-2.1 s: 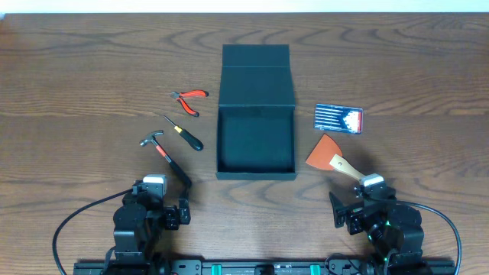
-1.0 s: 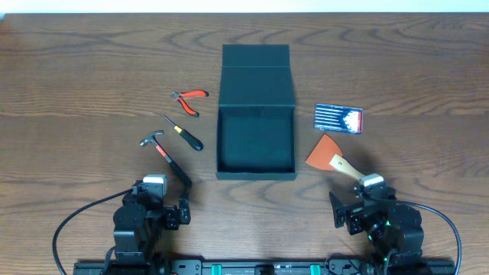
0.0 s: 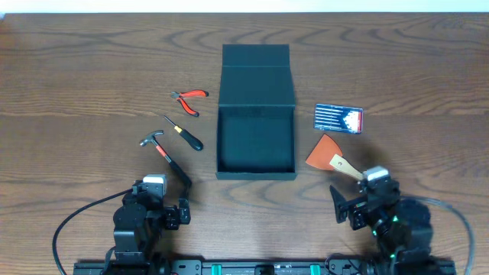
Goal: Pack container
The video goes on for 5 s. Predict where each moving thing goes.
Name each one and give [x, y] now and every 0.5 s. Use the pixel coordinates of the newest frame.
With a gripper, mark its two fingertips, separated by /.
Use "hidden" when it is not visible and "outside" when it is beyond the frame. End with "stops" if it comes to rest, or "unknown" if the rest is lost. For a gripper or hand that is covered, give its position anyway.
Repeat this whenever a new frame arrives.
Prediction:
orange scraper with wooden handle: [337, 160] [337, 160] [337, 160] [337, 160] [337, 160] [337, 160] [335, 160] [330, 165] [329, 154] [317, 136] [285, 124]
robot's right gripper: [332, 188]/[368, 175] [335, 176]/[372, 162] [329, 179]/[362, 166] [337, 179]/[367, 159] [338, 182]/[367, 163] [337, 174]/[355, 162] [339, 169]/[347, 164] [330, 175]/[338, 171] [332, 165]/[340, 161] [324, 146]/[331, 142] [289, 135]/[296, 129]

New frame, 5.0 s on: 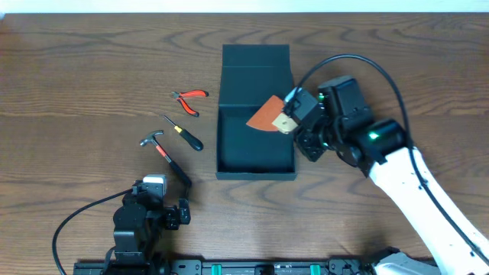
orange scraper with wooden handle: [285, 124] [258, 135] [254, 143] stops
blue precision screwdriver set case: hidden [338, 118] [338, 118] [338, 118] [338, 118] [338, 118] [337, 121] [332, 128] [329, 131] stops
robot's right gripper: [289, 135]/[296, 129] [260, 147]/[265, 140] [254, 164]/[271, 145] [292, 99]/[325, 73] [355, 90]/[357, 90] [351, 97]/[351, 97] [349, 106]/[349, 106] [351, 128]/[351, 128] [346, 127]/[357, 124] [328, 138]/[350, 117] [323, 144]/[341, 123]

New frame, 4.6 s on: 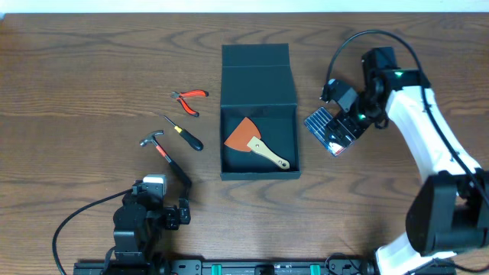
blue precision screwdriver set case: [329, 131] [329, 131] [329, 131] [329, 131] [329, 131] [330, 130] [331, 128] [331, 124] [332, 116] [313, 111] [285, 110]
robot's right gripper: [327, 138]/[347, 117] [323, 142]/[341, 120] [321, 142]/[342, 121] [319, 139]/[342, 119] [319, 139]/[342, 118] [319, 141]/[342, 122] [322, 137]/[338, 124] [322, 134]/[339, 122] [323, 120]/[340, 108] [312, 114]/[329, 99] [276, 119]/[290, 98]

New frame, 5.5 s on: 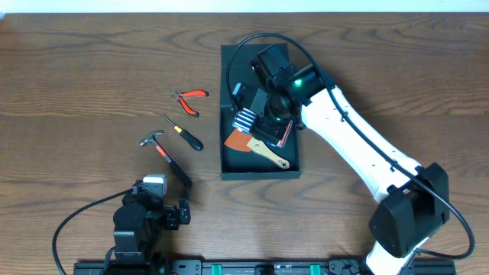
blue precision screwdriver set case: [263, 127] [265, 145] [266, 153] stops
robot's left gripper: [150, 183]/[187, 188] [150, 183]/[187, 188] [150, 183]/[187, 188] [150, 183]/[187, 188] [150, 183]/[187, 188] [150, 183]/[187, 189] [150, 183]/[187, 188] [150, 183]/[187, 188] [144, 176]/[183, 180] [145, 147]/[180, 134] [159, 165]/[186, 140]
robot's right gripper: [257, 137]/[267, 114] [261, 158]/[270, 137] [260, 165]/[270, 140] [257, 166]/[271, 136] [277, 146]/[300, 106] [324, 203]/[358, 164] [327, 214]/[362, 180] [329, 225]/[363, 193] stops

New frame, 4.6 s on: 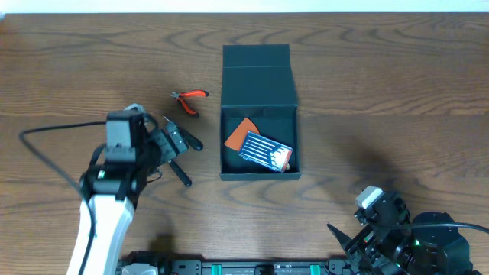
small claw hammer: [167, 157] [167, 157] [167, 157] [167, 157] [167, 157] [167, 157] [161, 145] hidden hidden hidden [256, 144]
robot's left gripper: [148, 147]/[182, 131] [162, 166]/[188, 142] [167, 174]/[193, 150] [172, 177]/[190, 160] [178, 173]/[185, 166] [181, 170]/[182, 169] [178, 153]/[179, 152] [211, 123]/[212, 123] [268, 136]/[268, 136] [283, 152]/[283, 151] [278, 159]/[278, 158]

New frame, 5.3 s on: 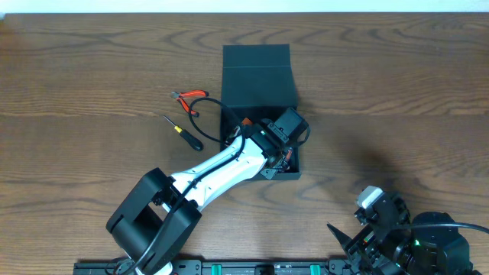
black and yellow screwdriver: [186, 134] [186, 134] [186, 134] [186, 134] [186, 134] [186, 134] [184, 135] [183, 130] [183, 122] hidden hidden
robot's left gripper: [276, 161]/[279, 156] [274, 163]/[283, 148] [234, 153]/[250, 126] [159, 138]/[182, 109] [175, 150]/[201, 128] [182, 156]/[201, 139] [189, 151]/[196, 145] [191, 145]/[194, 142] [212, 115]/[215, 112] [274, 136]/[277, 133] [282, 154]/[285, 150]

